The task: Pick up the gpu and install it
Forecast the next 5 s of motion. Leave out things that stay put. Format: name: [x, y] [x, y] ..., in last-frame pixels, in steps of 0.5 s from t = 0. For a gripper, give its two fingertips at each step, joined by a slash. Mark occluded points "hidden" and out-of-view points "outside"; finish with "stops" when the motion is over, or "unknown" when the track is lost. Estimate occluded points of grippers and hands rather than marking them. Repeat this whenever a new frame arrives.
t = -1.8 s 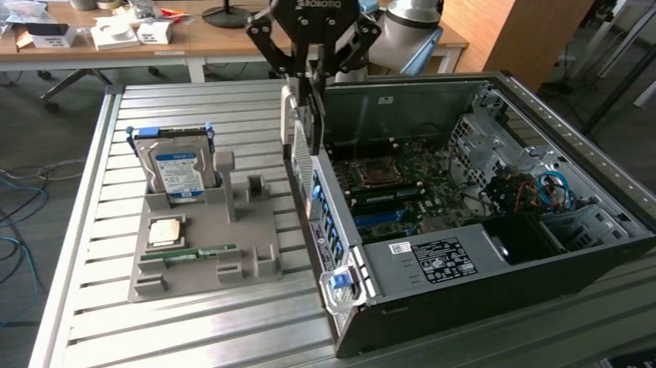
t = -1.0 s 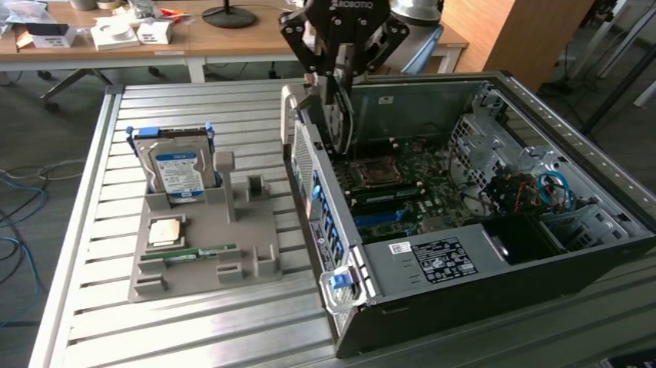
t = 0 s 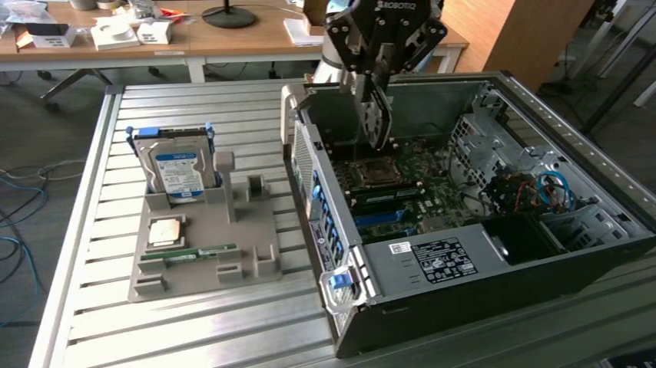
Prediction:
graphics card: [372, 106] [389, 105] [403, 104] [412, 103] [422, 102] [429, 101] [430, 101] [429, 103] [430, 104] [439, 104] [447, 104]
gripper: [377, 96]/[365, 96] [394, 95]/[382, 95] [410, 93]/[398, 94] [425, 92]/[414, 93] [435, 91]/[424, 92] [436, 91]/[424, 92] [437, 91]/[425, 92] [436, 93]/[425, 93] [435, 94]/[424, 95] [444, 95]/[433, 95] [456, 94]/[446, 95]

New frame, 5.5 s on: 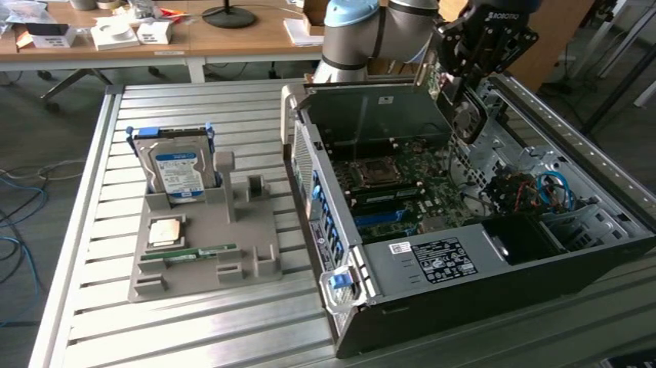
graphics card: [456, 103] [458, 103] [459, 103] [461, 103] [460, 106] [458, 109] [456, 113] [455, 116] [454, 118] stops
gripper: [463, 94]/[452, 95] [463, 94]/[452, 95] [469, 94]/[458, 94] [470, 94]/[459, 95] [468, 98]/[457, 99] [466, 102]/[456, 103] [465, 104]/[455, 105] [463, 109]/[453, 109] [461, 113]/[451, 114] stops

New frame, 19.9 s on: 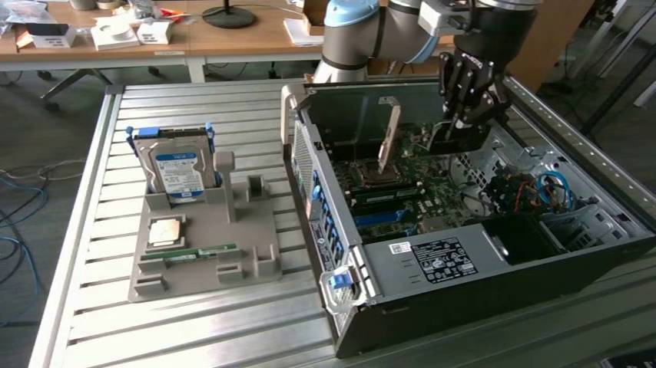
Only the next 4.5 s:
graphics card: [435, 138] [432, 139] [429, 141] [427, 142] [426, 144] [425, 145] stops
gripper: [447, 128]/[452, 135] [443, 130]/[448, 137] [441, 133]/[446, 140] [439, 134]/[444, 141] [438, 135]/[443, 142] [438, 136]/[443, 143] [436, 139]/[441, 146] stops

